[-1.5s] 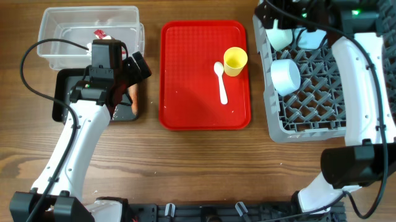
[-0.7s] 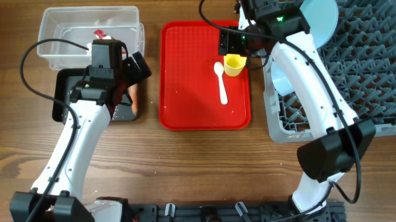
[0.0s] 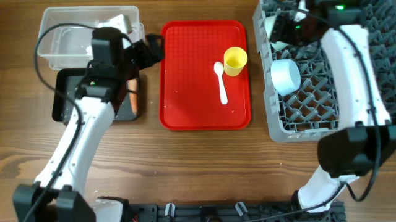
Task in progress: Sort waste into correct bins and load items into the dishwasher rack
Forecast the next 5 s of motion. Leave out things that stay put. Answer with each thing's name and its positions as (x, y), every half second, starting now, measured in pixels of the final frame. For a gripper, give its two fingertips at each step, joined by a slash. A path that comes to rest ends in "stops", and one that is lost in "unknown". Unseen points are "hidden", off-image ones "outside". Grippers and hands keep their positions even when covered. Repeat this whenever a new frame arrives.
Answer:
yellow cup: (235, 61) (234, 60) (232, 59) (230, 56) (222, 44) (214, 32) (207, 22) (207, 22) (207, 21) (207, 20) (221, 20)
robot's left gripper: (138, 47)/(164, 39) (203, 31)/(228, 34) (219, 55)/(231, 58) (225, 56)/(225, 56) (198, 19)/(198, 19) (194, 20)/(194, 20) (204, 25)/(204, 25) stops
robot's right gripper: (272, 37)/(297, 45) (291, 32)/(317, 42) (291, 34)/(317, 44) (286, 31)/(311, 40) (230, 22)/(247, 15) (216, 28)/(221, 13) (211, 31)/(212, 14) (209, 32)/(209, 17) (207, 35)/(209, 18) (206, 34)/(208, 19) (218, 27)/(220, 14)

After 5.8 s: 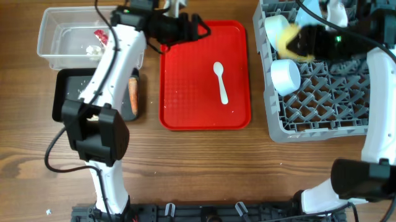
yellow cup: (294, 43) (308, 83) (303, 114) (302, 112) (300, 112) (297, 114) (295, 115) (295, 115) (295, 115) (295, 115) hidden
robot's left gripper: (189, 37)/(213, 33) (188, 36)/(217, 38) (187, 36)/(216, 37) (187, 36)/(216, 37) (187, 36)/(216, 37) (187, 36)/(216, 37) (187, 36)/(216, 37) (179, 37)/(207, 35) (129, 46)/(152, 29) stops
robot's right gripper: (289, 52)/(309, 58) (298, 83)/(319, 91) (293, 111)/(314, 118) (293, 107)/(313, 113) (291, 109)/(313, 116) (289, 105)/(315, 113) (291, 48)/(317, 55) (230, 45)/(251, 47) (214, 58)/(229, 60) (213, 68)/(226, 70) (212, 68)/(220, 70)

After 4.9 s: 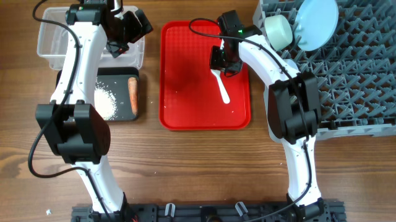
white plastic spoon: (220, 82) (219, 83) (217, 83) (214, 83) (213, 82) (229, 71) (271, 59) (319, 66) (331, 80) (322, 94) (317, 102)
robot's right gripper: (211, 67)/(220, 69) (209, 71)/(218, 72) (207, 72)/(216, 72) (208, 70)/(212, 71) (209, 73)/(210, 73) (228, 44)/(229, 44) (275, 33)/(276, 32) (318, 41)/(319, 41) (328, 59)/(329, 59) (313, 74)/(322, 72) (303, 71)/(336, 66)

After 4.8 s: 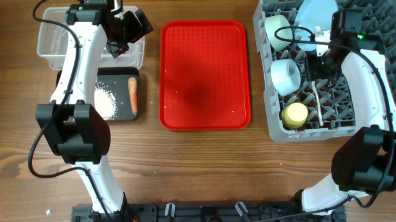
robot's left gripper: (129, 47)/(153, 30) (129, 47)/(153, 29) (129, 47)/(153, 30) (129, 47)/(153, 29) (129, 47)/(153, 29) (129, 47)/(153, 29) (129, 47)/(153, 29) (129, 47)/(153, 29) (117, 41)/(140, 24) outside (56, 33)/(98, 29)
robot's right gripper: (307, 74)/(328, 70) (309, 57)/(350, 51) (309, 63)/(355, 47) (310, 74)/(360, 59) (280, 107)/(317, 97) (274, 114)/(309, 104) (269, 118)/(301, 109) stops

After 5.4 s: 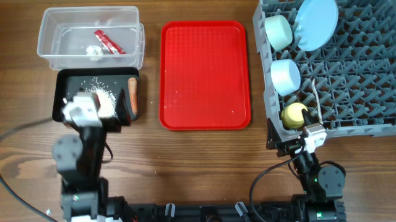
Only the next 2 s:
robot's left gripper: (84, 89)/(121, 90) (95, 112)/(130, 113) (103, 116)/(136, 118) stops

